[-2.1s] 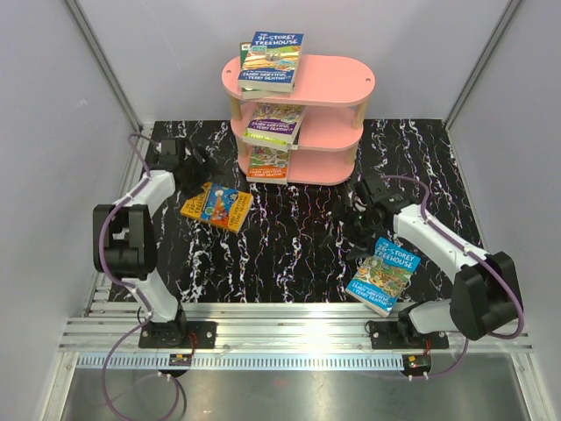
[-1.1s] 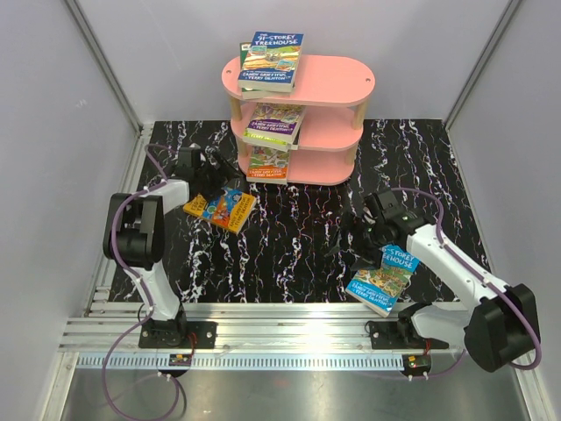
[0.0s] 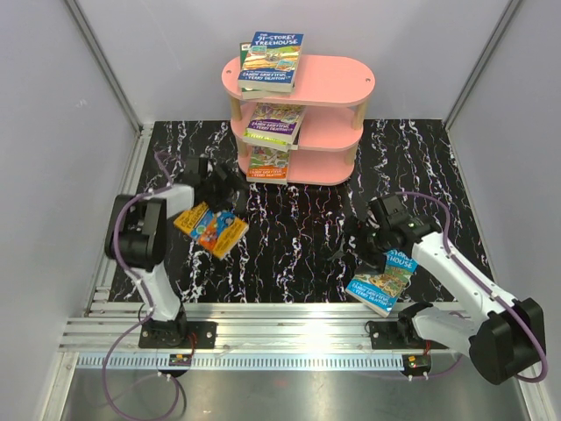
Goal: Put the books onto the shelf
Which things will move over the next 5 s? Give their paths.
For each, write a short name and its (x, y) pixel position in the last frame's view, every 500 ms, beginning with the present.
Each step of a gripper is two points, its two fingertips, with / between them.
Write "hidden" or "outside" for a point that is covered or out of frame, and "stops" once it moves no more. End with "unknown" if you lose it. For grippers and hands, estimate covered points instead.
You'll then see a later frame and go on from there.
yellow 130-Storey Treehouse book: (210, 229) (206, 238) (202, 247) (206, 252) (244, 251) (259, 257) (264, 246) (265, 224) (269, 210) (277, 196) (277, 179)
robot's left gripper: (232, 206)/(249, 189) (212, 224)/(233, 208) (172, 260)/(196, 242) (176, 260)/(201, 244) (226, 253)/(252, 244) (238, 260)/(264, 250) (234, 245)/(252, 231) (253, 245)/(261, 231) (259, 232)/(260, 229) (266, 204)/(267, 201) (270, 184)/(271, 181)
robot's right gripper: (330, 257)/(355, 271) (307, 245)/(330, 258) (279, 232)/(299, 245) (288, 243)/(309, 255) (278, 245)/(298, 257) (274, 256)/(274, 257) (278, 251)/(280, 251) (280, 218)/(282, 219) (278, 213)/(291, 221) (312, 208)/(332, 222) (321, 217)/(342, 230)

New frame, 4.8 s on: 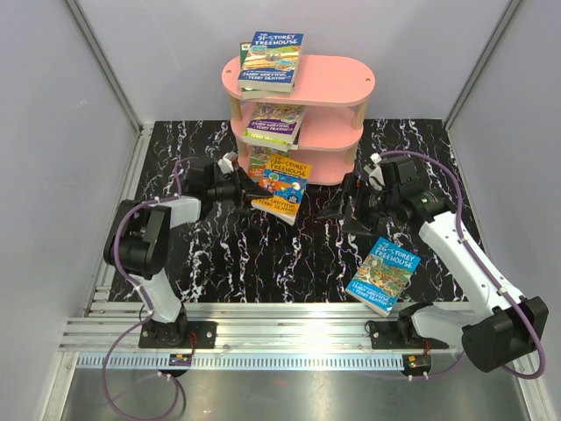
yellow 130-Storey Treehouse book: (282, 188) (267, 160) stops
light blue 26-Storey Treehouse book: (383, 276) (383, 276) (383, 276) (383, 276) (383, 276) (383, 276) (379, 274) (376, 272) (353, 265) (337, 260) (331, 255)
robot's left gripper: (271, 197)/(272, 194) (259, 168)/(259, 164) (259, 167)/(260, 164) (257, 166)/(261, 156) (242, 174)/(255, 155) (229, 183)/(243, 164) (244, 222)/(265, 212) (252, 239)/(274, 232) (276, 258)/(298, 254) (308, 262)/(328, 257) (327, 266)/(341, 255)
robot's right gripper: (321, 215)/(342, 228) (321, 219)/(343, 232) (321, 219)/(343, 232) (321, 220)/(343, 234) (321, 224)/(343, 238) (324, 226)/(347, 240) (380, 236)/(402, 259) (390, 261)/(404, 288) (362, 259)/(374, 278) (352, 265)/(354, 268) (337, 254)/(339, 256)

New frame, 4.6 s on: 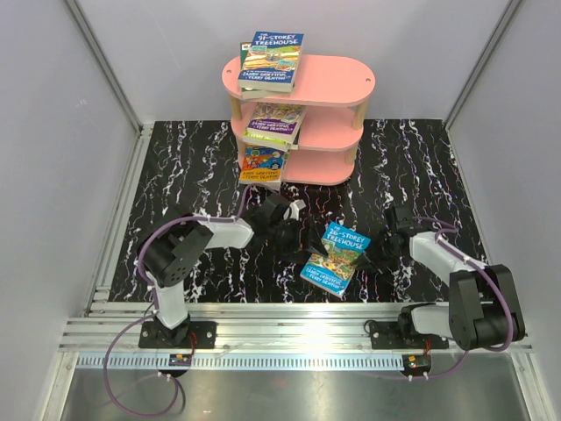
light blue 26-Storey Treehouse book: (335, 259) (329, 254) (323, 249) (317, 228) (317, 216) (317, 216) (317, 218) (307, 218) (278, 216) (270, 195) (263, 180)
robot's left gripper: (310, 263)/(329, 255) (327, 264)/(340, 253) (319, 267)/(329, 262) (317, 247)/(326, 243) (323, 237)/(329, 230) (313, 239)/(325, 230) (301, 236)/(305, 233) (292, 236)/(295, 234) (262, 227)/(266, 226) (256, 206)/(259, 203) (250, 189)/(251, 186)
robot's right gripper: (351, 264)/(354, 267) (336, 253)/(338, 255) (336, 250)/(338, 253) (324, 215)/(341, 234) (323, 212)/(330, 221) (324, 216)/(327, 219) (324, 217)/(327, 221) (319, 212)/(333, 229) (325, 223)/(340, 241) (326, 229)/(343, 246) (326, 223)/(344, 241)

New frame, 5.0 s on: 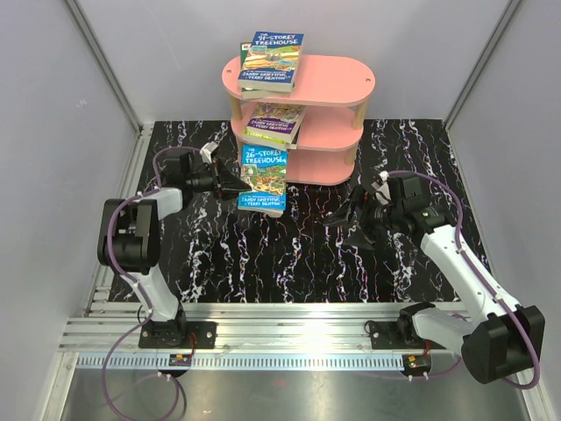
light blue 26-Storey Treehouse book: (263, 179) (262, 163) (261, 150) (265, 149) (268, 151) (265, 152) (262, 153) stops
robot's left gripper: (250, 190)/(251, 187) (251, 189)/(252, 185) (250, 162)/(249, 158) (254, 161)/(253, 157) (258, 161)/(257, 156) (255, 158)/(256, 153) (230, 169)/(237, 148) (217, 178)/(228, 158) (192, 193)/(209, 175) (164, 191)/(190, 178) (172, 211)/(195, 196)
robot's right gripper: (326, 223)/(344, 240) (327, 222)/(345, 240) (328, 221)/(345, 240) (328, 222)/(345, 241) (327, 221)/(345, 240) (327, 220)/(345, 239) (327, 220)/(345, 238) (328, 220)/(346, 239) (334, 215)/(353, 233) (343, 202)/(363, 218) (347, 211)/(368, 228)

